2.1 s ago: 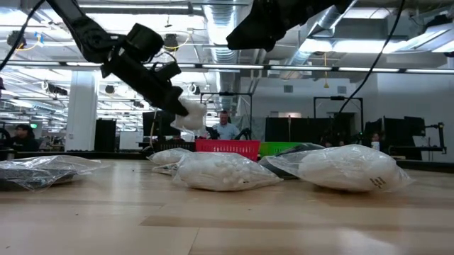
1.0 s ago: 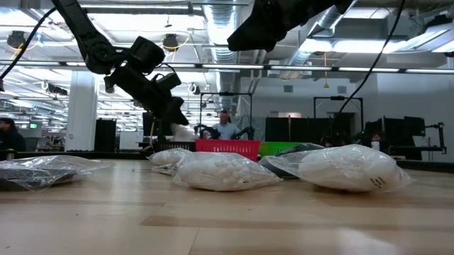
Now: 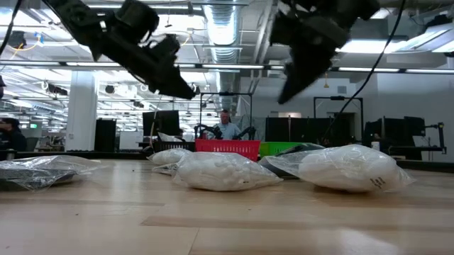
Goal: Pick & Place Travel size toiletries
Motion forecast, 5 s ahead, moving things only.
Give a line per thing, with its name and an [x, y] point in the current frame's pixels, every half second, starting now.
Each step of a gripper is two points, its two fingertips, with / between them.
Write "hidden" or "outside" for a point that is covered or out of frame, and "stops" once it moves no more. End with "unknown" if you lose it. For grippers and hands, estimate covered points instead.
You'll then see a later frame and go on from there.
small dark toiletry packet: hidden hidden hidden hidden hidden hidden hidden hidden hidden [304, 125] [294, 124]
robot's left gripper: [192, 97]/[196, 95] [200, 82]/[200, 78] [201, 73]/[199, 67] stops
robot's right gripper: [283, 104]/[281, 107] [331, 133]/[325, 133] [339, 167]/[331, 165] [331, 168]/[324, 165] [320, 163]/[313, 161] [322, 164]/[312, 161] [326, 173]/[310, 168] [326, 179]/[321, 178] [318, 168]/[315, 167] [307, 137]/[306, 136] [288, 124]/[288, 124]

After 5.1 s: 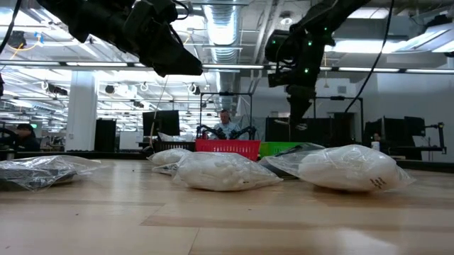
small dark toiletry packet: [292, 124] [287, 132] hidden hidden hidden hidden hidden hidden hidden hidden hidden
robot's right gripper: [289, 128]/[289, 128] [284, 138]/[284, 138] [279, 137]/[281, 136] [275, 127]/[277, 129] [290, 126]/[290, 129] [308, 118]/[309, 123] [329, 121]/[336, 125] [346, 154]/[355, 154] [349, 180]/[359, 177] [355, 195]/[361, 192] [368, 181]/[370, 180]

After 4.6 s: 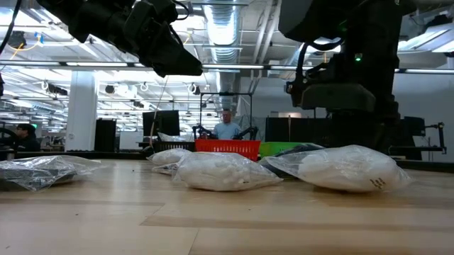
small clear toiletry packet: hidden [382, 166] [353, 119] [323, 110] [299, 116] [289, 128] [287, 135] [284, 134] hidden hidden hidden
robot's left gripper: [201, 72]/[200, 66] [201, 72]/[199, 66] [201, 72]/[199, 66] [201, 72]/[200, 66] [201, 72]/[200, 66] [201, 72]/[200, 66] [201, 72]/[200, 66] [201, 72]/[200, 66] [201, 73]/[199, 66] [198, 66]/[192, 56] [176, 85]/[163, 75]
robot's right gripper: [355, 195]/[359, 193] [371, 173]/[373, 172] [349, 123]/[351, 123] [318, 115]/[320, 115] [297, 119]/[299, 119] [286, 131]/[289, 132] [283, 138]/[286, 139] [279, 136]/[282, 137] [277, 135]/[282, 136] [265, 130]/[274, 132] [257, 126]/[264, 129]

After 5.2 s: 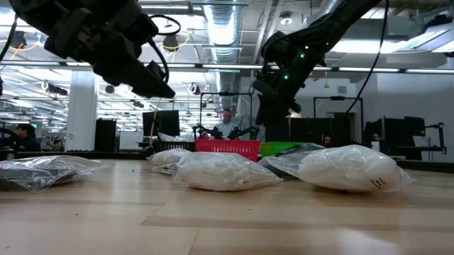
plastic-wrapped toiletry tube: [179, 169] [179, 169] [179, 169] [180, 169] [182, 169] [183, 169] [185, 169] [188, 169] [191, 169] [192, 149] [195, 110]
flat white plastic pouch: [172, 157] [172, 157] [172, 157] [174, 157] [177, 157] [179, 157] [181, 157] [183, 158] stops
robot's left gripper: [172, 95]/[160, 87] [170, 116]/[158, 111] [171, 144]/[157, 143] [170, 164]/[156, 166] [176, 163]/[162, 167] [180, 163]/[167, 166] [180, 164]/[167, 168] [175, 180]/[163, 184] [170, 182]/[168, 183] [169, 161]/[168, 161] [185, 117]/[184, 117]
robot's right gripper: [254, 124]/[261, 127] [248, 121]/[255, 124] [242, 118]/[248, 121] [230, 103]/[235, 107] [222, 90]/[227, 95] stops

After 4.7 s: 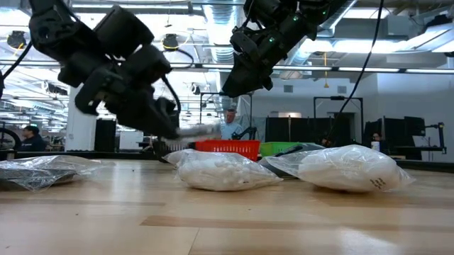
plastic-wrapped toiletry tube: [192, 133] [198, 90] [201, 65] [201, 53] [201, 51] [201, 51] [201, 51] [201, 51] [202, 53] [205, 63] [222, 87]
robot's left gripper: [178, 139]/[177, 139] [189, 98]/[188, 98] [192, 65]/[192, 64] stops
robot's right gripper: [222, 91]/[227, 96] [221, 90]/[226, 95] [221, 90]/[226, 95] [210, 75]/[213, 80] [209, 64]/[212, 70] [207, 59]/[209, 64] [204, 50]/[205, 56] [202, 47]/[202, 49] [202, 49]/[203, 51] [207, 58]/[207, 60] [225, 86]/[226, 88]

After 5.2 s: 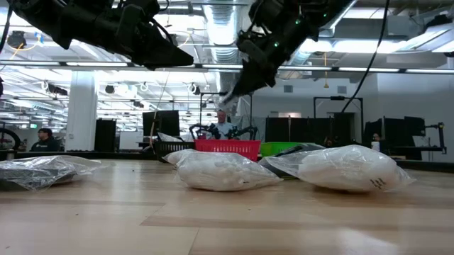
plastic-wrapped toiletry tube: [231, 98] [246, 111] [263, 121] [279, 126] [284, 129] [289, 132] [292, 132] hidden hidden hidden hidden
robot's right gripper: [232, 95]/[233, 96] [250, 108]/[251, 109] [267, 117]/[268, 118] [278, 123]/[280, 123] [279, 125]/[282, 125] [281, 126]/[284, 126] [279, 125]/[284, 126] [274, 124]/[283, 127] [269, 123]/[277, 126] [274, 123]/[278, 126] [280, 118]/[280, 122]

